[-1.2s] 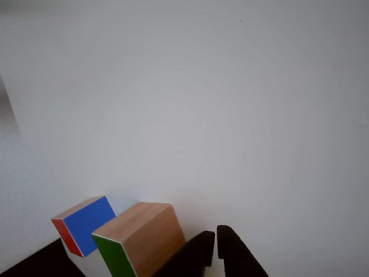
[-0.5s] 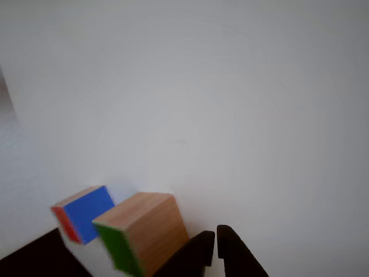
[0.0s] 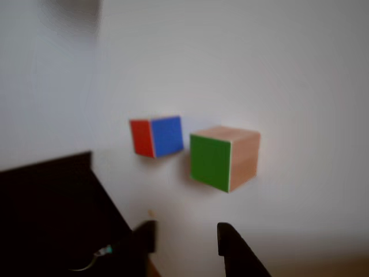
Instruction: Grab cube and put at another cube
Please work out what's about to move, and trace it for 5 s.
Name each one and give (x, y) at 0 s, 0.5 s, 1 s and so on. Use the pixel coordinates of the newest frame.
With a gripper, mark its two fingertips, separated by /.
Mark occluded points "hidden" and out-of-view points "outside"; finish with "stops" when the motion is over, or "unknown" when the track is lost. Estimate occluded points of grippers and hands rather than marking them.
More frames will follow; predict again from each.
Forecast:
wooden cube with green face: (225, 156) (186, 165) (167, 177) (158, 220) (141, 261) (144, 262) (152, 254) (159, 248) (159, 248) (159, 248) (156, 237)
black robot gripper: (152, 222)/(223, 224) (76, 232)/(223, 224) (20, 245)/(223, 223) (9, 248)/(223, 223) (44, 237)/(223, 223) (64, 232)/(223, 223) (78, 230)/(223, 223) (89, 228)/(223, 223) (89, 228)/(223, 223) (89, 228)/(223, 223) (76, 231)/(223, 223)

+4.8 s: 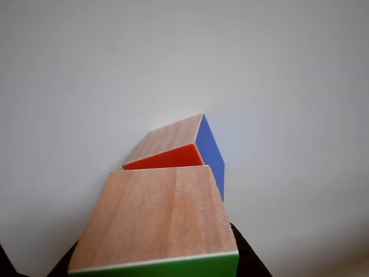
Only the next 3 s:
wooden cube with green face: (159, 248) (152, 222) (146, 196) (159, 146) (146, 150) (106, 202) (67, 253)
black robot gripper: (89, 228)/(223, 223) (55, 236)/(223, 223) (21, 244)/(223, 223) (3, 251)/(223, 223) (42, 250)/(222, 224) (111, 242)/(222, 225) (180, 235)/(222, 226)

